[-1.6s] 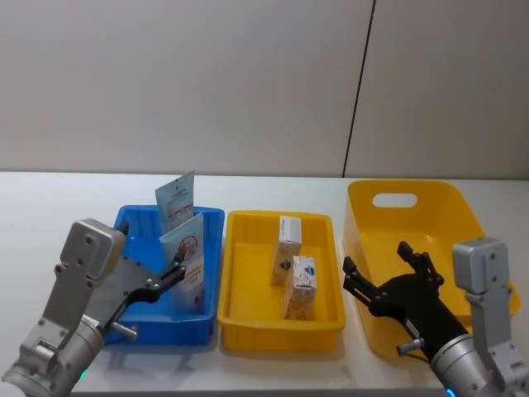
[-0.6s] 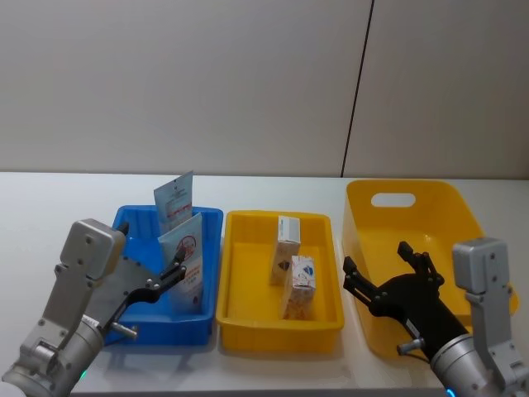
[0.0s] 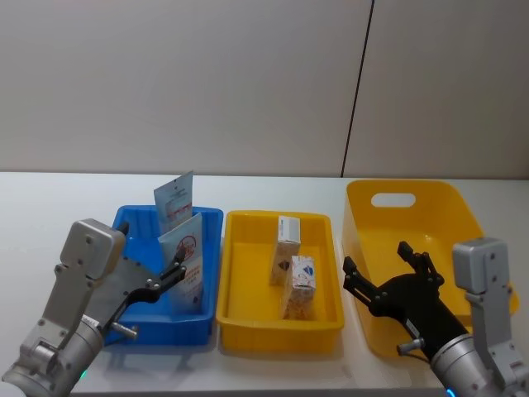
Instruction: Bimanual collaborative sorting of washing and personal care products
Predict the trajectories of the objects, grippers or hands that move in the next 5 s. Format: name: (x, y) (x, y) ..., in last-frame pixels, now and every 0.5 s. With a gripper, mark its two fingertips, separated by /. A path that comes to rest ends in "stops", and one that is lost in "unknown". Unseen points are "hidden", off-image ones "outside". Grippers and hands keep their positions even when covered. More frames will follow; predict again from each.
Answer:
robot's left gripper: (128, 225)/(181, 252) (128, 225)/(181, 252) (131, 228)/(183, 255) (133, 241)/(185, 269) (135, 249)/(184, 275) (135, 250)/(180, 274) (150, 249)/(191, 270) (162, 245)/(201, 263) (173, 246)/(200, 258) (181, 249)/(193, 254) (181, 242)/(191, 247)

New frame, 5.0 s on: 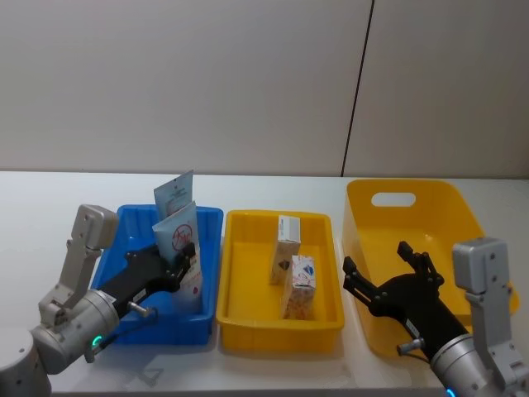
light blue and white cream tube: (179, 254) (177, 230) (180, 210) (206, 206) (233, 202) (240, 202) stops
robot's left gripper: (181, 242)/(191, 247) (174, 214)/(185, 219) (178, 191)/(190, 197) (208, 184)/(219, 191) (235, 185)/(245, 192) (244, 185)/(253, 193) stops
robot's right gripper: (347, 259)/(400, 243) (347, 259)/(400, 243) (347, 259)/(400, 243) (347, 259)/(400, 243) (345, 259)/(398, 243) (320, 263)/(372, 240) (288, 267)/(338, 234) (262, 259)/(311, 221) (235, 255)/(282, 216) (225, 247)/(267, 213) (228, 238)/(254, 217)

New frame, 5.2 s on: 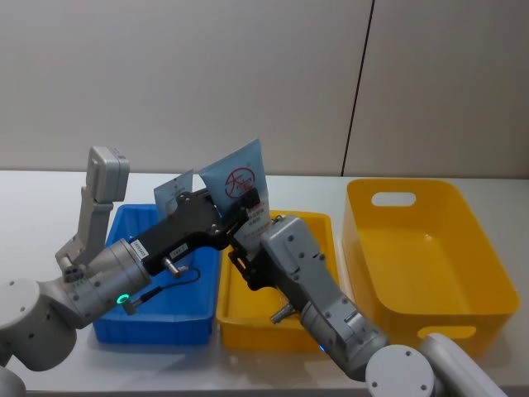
light blue and white cream tube: (244, 203) (253, 203) (297, 187) (373, 167) (435, 177) (462, 204) (456, 232) (451, 261) (448, 279) stops
robot's left gripper: (247, 185)/(256, 193) (243, 178)/(264, 197) (236, 174)/(270, 204) (235, 174)/(270, 204) (235, 174)/(270, 204) (235, 174)/(270, 204) (235, 174)/(270, 204) (235, 174)/(270, 204) (235, 174)/(270, 204) (232, 177)/(268, 207) (210, 195)/(251, 223)
robot's right gripper: (228, 237)/(253, 217) (240, 233)/(260, 218) (291, 206)/(307, 198) (369, 180)/(383, 176) (432, 192)/(445, 191) (446, 229)/(458, 229) (438, 244)/(464, 245) (426, 248)/(476, 251) (422, 237)/(477, 241) (417, 201)/(472, 207) (412, 188)/(467, 193)

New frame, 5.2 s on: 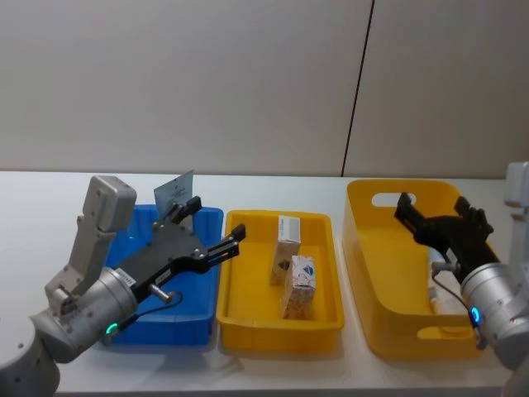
robot's left gripper: (201, 201)/(243, 229) (175, 214)/(221, 241) (145, 223)/(196, 250) (129, 225)/(182, 252) stops
robot's right gripper: (403, 194)/(457, 196) (369, 226)/(424, 218) (347, 258)/(400, 242) (346, 259)/(400, 243) (347, 260)/(400, 244) (347, 271)/(399, 255) (323, 286)/(374, 269) (307, 292)/(357, 277) (287, 291)/(336, 278) (276, 285)/(325, 273) (270, 285)/(319, 274)

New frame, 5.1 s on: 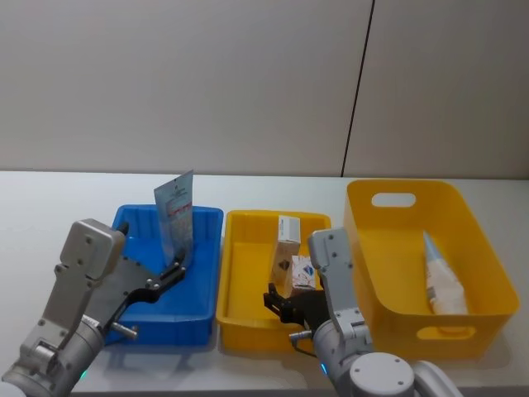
pink patterned soap box: (298, 288) (297, 288) (294, 284) (294, 257) (331, 225) (392, 200) (427, 199) (421, 235) (415, 270) (404, 286) (393, 278)
robot's right gripper: (270, 285)/(319, 274) (278, 283)/(309, 276) (284, 282)/(303, 278) (283, 256)/(302, 253) (309, 188)/(329, 188) (385, 159)/(406, 162) (439, 185)/(460, 187) (437, 225)/(457, 226) (429, 240)/(456, 241) (416, 245)/(467, 245) (417, 224)/(470, 226)

